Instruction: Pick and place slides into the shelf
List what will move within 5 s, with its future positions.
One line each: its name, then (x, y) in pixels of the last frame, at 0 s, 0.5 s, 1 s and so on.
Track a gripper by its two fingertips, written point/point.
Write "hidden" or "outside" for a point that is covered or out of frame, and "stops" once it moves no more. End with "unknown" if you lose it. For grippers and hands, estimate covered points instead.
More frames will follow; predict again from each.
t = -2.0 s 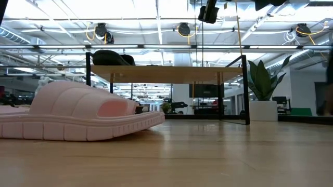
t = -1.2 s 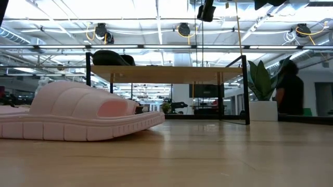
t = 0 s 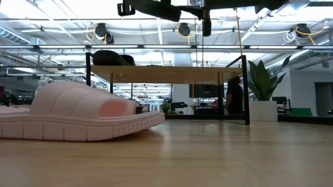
black slide sandal: (155, 7) (153, 18) (149, 26) (145, 10) stops
robot's left gripper: outside outside (141, 3)/(141, 3) outside outside outside outside outside outside outside outside
robot's right gripper: outside/(175, 6) (175, 2)/(176, 10) (175, 3)/(176, 11) (175, 9)/(177, 18) (175, 12)/(178, 24) (164, 19)/(167, 31) (164, 18)/(166, 30) (164, 22)/(166, 31) (165, 24)/(165, 27) (163, 21)/(166, 34) (162, 21)/(164, 31)

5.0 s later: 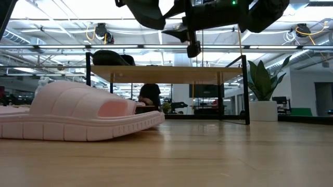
black slide sandal: (145, 9) (142, 6) (146, 6) (151, 5) (160, 3) (173, 4) (149, 14) (147, 34) (149, 47) (151, 57) (149, 58)
robot's right gripper: (162, 21)/(164, 31) (157, 18)/(158, 20) (162, 20)/(163, 22) (169, 17)/(170, 19) (169, 10)/(170, 12) (185, 11)/(186, 13) (160, 22)/(161, 24) (156, 39)/(157, 41) (158, 51)/(159, 53) (162, 56)/(163, 57) (160, 56)/(161, 58)

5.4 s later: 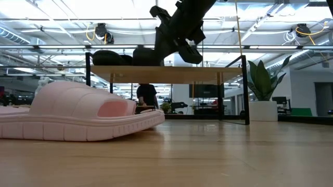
robot's right gripper: (158, 57)/(159, 58) (155, 62)/(156, 64) (155, 61)/(156, 62) (155, 58)/(155, 59) (157, 57)/(158, 58) (158, 55)/(159, 56) (157, 55)/(158, 56) (157, 57)/(159, 59) (156, 55)/(158, 58) (153, 54)/(156, 58) (151, 53)/(155, 58)

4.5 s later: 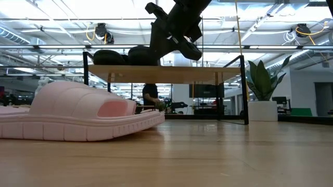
robot's left gripper: outside outside outside outside outside outside outside outside (68, 15)/(55, 13) (94, 60)/(86, 66) (105, 74)/(97, 79)
robot's right gripper: (153, 54)/(156, 58) (151, 53)/(155, 58) (150, 50)/(155, 57) (136, 21)/(141, 30) outside outside outside outside outside stops

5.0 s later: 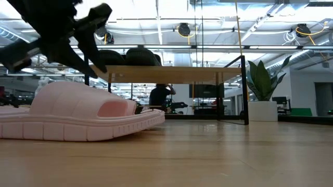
pink slide sandal: (94, 110) (94, 110) (94, 110) (95, 110) (98, 105) (101, 99) (114, 62) hidden hidden (195, 1) hidden
robot's left gripper: (105, 74)/(97, 79) (107, 82)/(99, 88) (105, 88)/(97, 93) (108, 89)/(100, 94) (122, 103)/(115, 109) (117, 99)/(117, 100) (132, 45)/(132, 46) outside outside outside outside

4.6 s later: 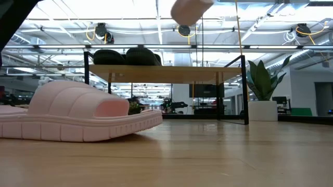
pink slide sandal: (195, 1) hidden hidden hidden hidden hidden (185, 0) (187, 0) (189, 0) stops
robot's right gripper: outside outside outside outside outside outside outside outside outside/(192, 3) outside/(194, 7) outside/(194, 5)

